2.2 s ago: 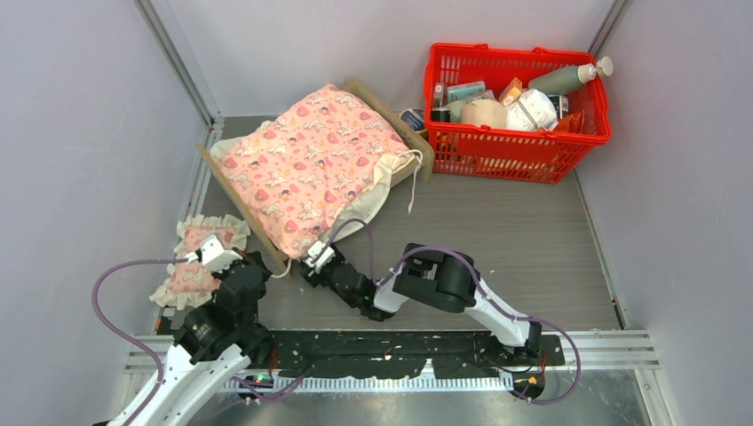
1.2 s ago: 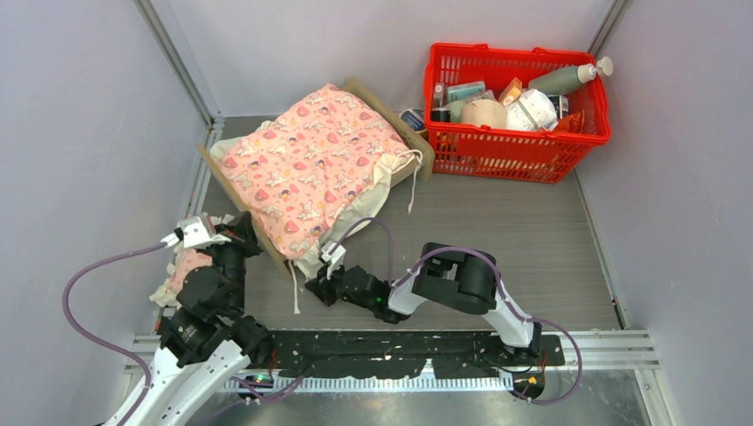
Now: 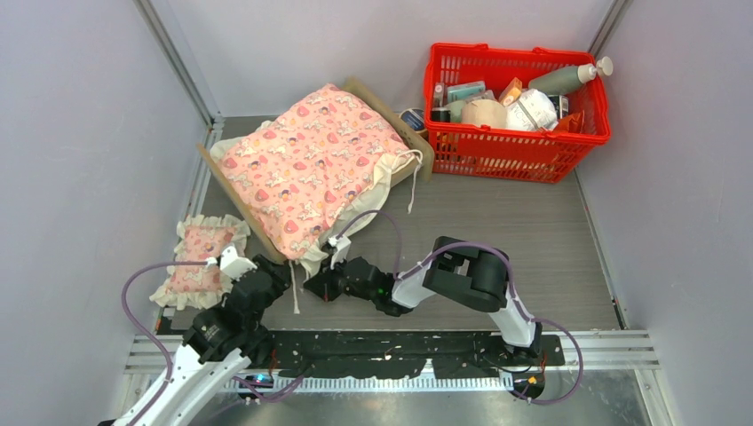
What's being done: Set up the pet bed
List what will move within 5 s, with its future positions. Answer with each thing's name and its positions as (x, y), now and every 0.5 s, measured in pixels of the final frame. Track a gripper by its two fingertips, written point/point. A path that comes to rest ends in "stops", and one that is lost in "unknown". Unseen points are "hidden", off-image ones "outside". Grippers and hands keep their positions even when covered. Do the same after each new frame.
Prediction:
robot's left gripper: (276, 274)/(287, 266) (282, 288)/(292, 279) (280, 296)/(289, 290) (280, 300)/(290, 294) (286, 301)/(296, 295) (277, 294)/(287, 288) (261, 289)/(270, 282) (272, 288)/(282, 281) (271, 271)/(278, 264) (283, 278)/(291, 272) (283, 272)/(290, 265)
robot's right gripper: (305, 285)/(306, 284) (307, 285)/(307, 285) (308, 283)/(308, 283) (309, 283)/(309, 282) (314, 286)/(314, 286) (303, 274)/(304, 274) (293, 259)/(293, 259) (293, 261)/(294, 261) (293, 262)/(293, 262) (295, 264)/(296, 264) (300, 267)/(300, 267)

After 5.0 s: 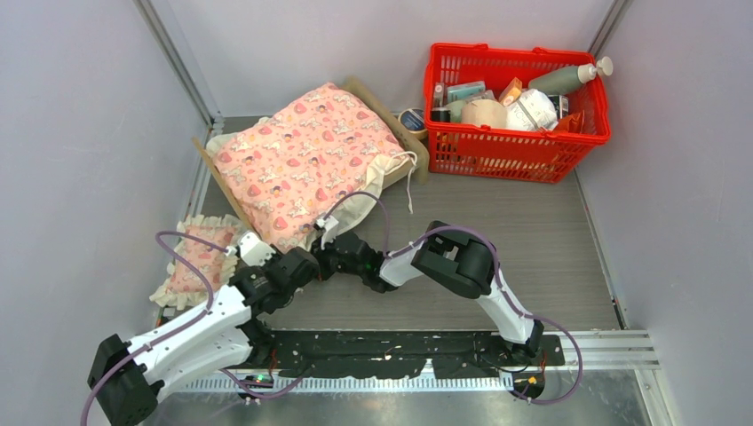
wooden pet bed frame: (308, 171) (308, 171) (308, 171) (308, 171) (308, 171) (308, 171) (308, 172) (308, 172) (308, 176) (309, 186) (309, 195)
large pink ruffled cushion: (307, 167) (307, 167) (307, 167) (307, 167) (307, 166) (307, 166) (307, 168) (306, 170) (306, 175) (308, 186) (309, 197)
robot's left gripper: (283, 272)/(290, 265) (284, 284)/(292, 276) (284, 285)/(291, 278) (286, 278)/(292, 272) (284, 279)/(291, 272) (268, 243)/(277, 237) (217, 188)/(234, 179) (230, 209)/(247, 202) (229, 215)/(248, 207) (239, 222)/(243, 220) (234, 243)/(240, 241)
robot's right gripper: (300, 267)/(300, 267) (300, 267)/(301, 267) (303, 269)/(303, 269) (305, 270)/(305, 270) (310, 271)/(310, 271) (313, 293)/(318, 289) (297, 243)/(311, 233) (288, 266)/(292, 264) (306, 262)/(319, 253) (342, 232)/(368, 216) (394, 189)/(428, 175)

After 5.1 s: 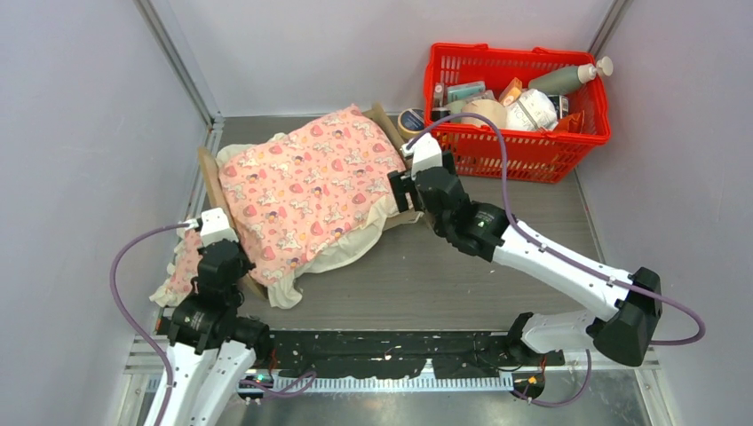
wooden pet bed frame: (309, 197) (326, 198) (336, 190) (331, 182) stops
large pink ruffled cushion: (309, 198) (326, 200) (336, 193) (331, 184) (328, 184) (328, 183) (328, 182) (328, 181) (328, 180) (332, 178) (334, 177)
robot's left gripper: (234, 244)/(240, 242) (241, 239)/(247, 238) (239, 217)/(245, 216) (233, 202)/(239, 202) (233, 196)/(239, 196) (233, 196)/(239, 196) (234, 194)/(239, 194) (234, 193)/(239, 193) (234, 192)/(239, 192) (233, 191)/(238, 191) (232, 186)/(237, 186)
robot's right gripper: (400, 187)/(433, 173) (436, 219)/(464, 211) (438, 224)/(453, 216) (429, 219)/(448, 207) (402, 217)/(422, 200) (402, 239)/(411, 226) (416, 248)/(427, 236) (405, 230)/(417, 212) (409, 221)/(410, 221) (426, 238)/(426, 238) (436, 242)/(438, 240)

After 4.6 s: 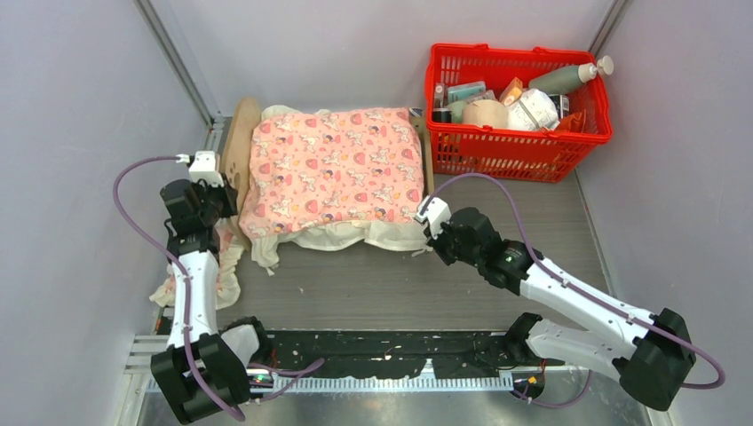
wooden pet bed frame: (329, 178) (328, 177) (328, 177) (327, 175) (325, 172) (323, 168) (321, 166) (321, 166) (321, 166) (320, 165) (308, 171)
large pink ruffled cushion: (333, 178) (334, 177) (334, 177) (333, 175) (331, 171) (329, 167) (327, 164) (326, 164) (326, 164) (323, 163) (308, 168)
robot's left gripper: (232, 190)/(238, 190) (232, 185)/(237, 185) (210, 145)/(233, 145) (227, 163)/(232, 163) (224, 138)/(228, 139) (202, 111)/(231, 115) (297, 175)/(316, 178) (395, 196)/(417, 204) (411, 203)/(429, 212) (410, 217)/(412, 218) (377, 233)/(380, 234)
robot's right gripper: (430, 242)/(431, 242) (434, 247)/(445, 240) (419, 205)/(448, 198) (419, 206)/(448, 200) (461, 160)/(493, 161) (450, 189)/(480, 186) (455, 213)/(482, 211) (476, 222)/(504, 220) (483, 230)/(513, 229) (474, 227)/(501, 228) (461, 184)/(491, 188)

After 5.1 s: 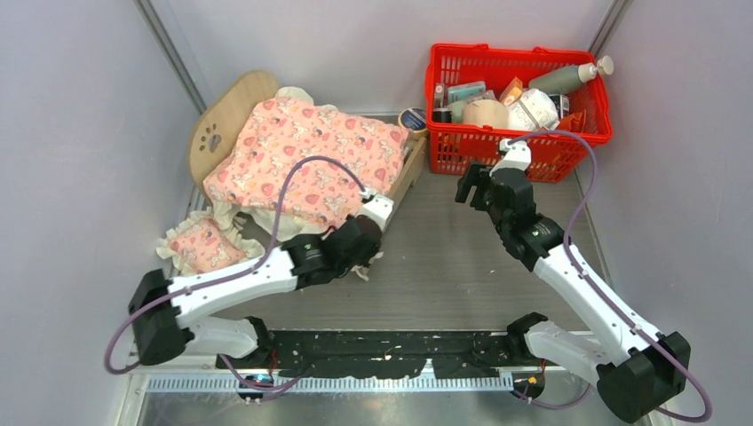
wooden pet bed frame: (306, 172) (318, 186) (340, 198) (340, 198) (340, 198) (318, 187) (298, 185) (279, 186) stops
large pink ruffled cushion: (306, 169) (316, 184) (337, 198) (337, 198) (337, 198) (316, 186) (297, 184) (278, 187) stops
robot's left gripper: (367, 241)/(370, 242) (350, 281)/(353, 285) (326, 232)/(343, 252) (251, 170)/(266, 171) (247, 136)/(252, 135) (237, 106)/(244, 105) (270, 134)/(282, 134) (305, 211)/(316, 214) (306, 218)/(320, 223) (312, 229)/(325, 235) (325, 225)/(339, 233)
robot's right gripper: (461, 182)/(491, 186) (444, 188)/(473, 185) (437, 207)/(464, 202) (446, 216)/(473, 210) (473, 208)/(499, 206) (441, 223)/(461, 217) (392, 235)/(408, 225) (355, 281)/(371, 267) (373, 257)/(388, 247) (366, 258)/(372, 253) (364, 247)/(373, 240)

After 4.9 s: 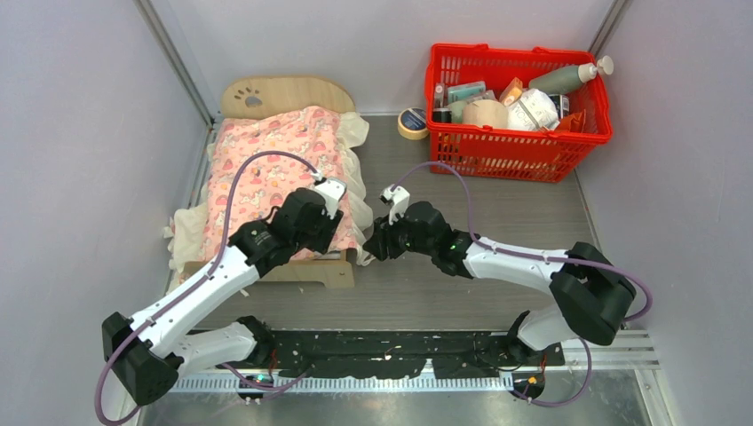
robot's left gripper: (317, 228)/(331, 236) (332, 236)/(345, 243) (338, 239)/(339, 240) (337, 239)/(337, 240) (334, 235)/(334, 235) (328, 226)/(328, 226) stops
robot's right gripper: (365, 247)/(374, 240) (362, 252)/(371, 246) (368, 248)/(369, 248) (375, 230)/(382, 226) (384, 232)/(394, 226) (370, 245)/(375, 240) (358, 240)/(364, 236) (370, 237)/(374, 235) (369, 234)/(378, 228) (347, 242)/(357, 231) (344, 248)/(354, 237)

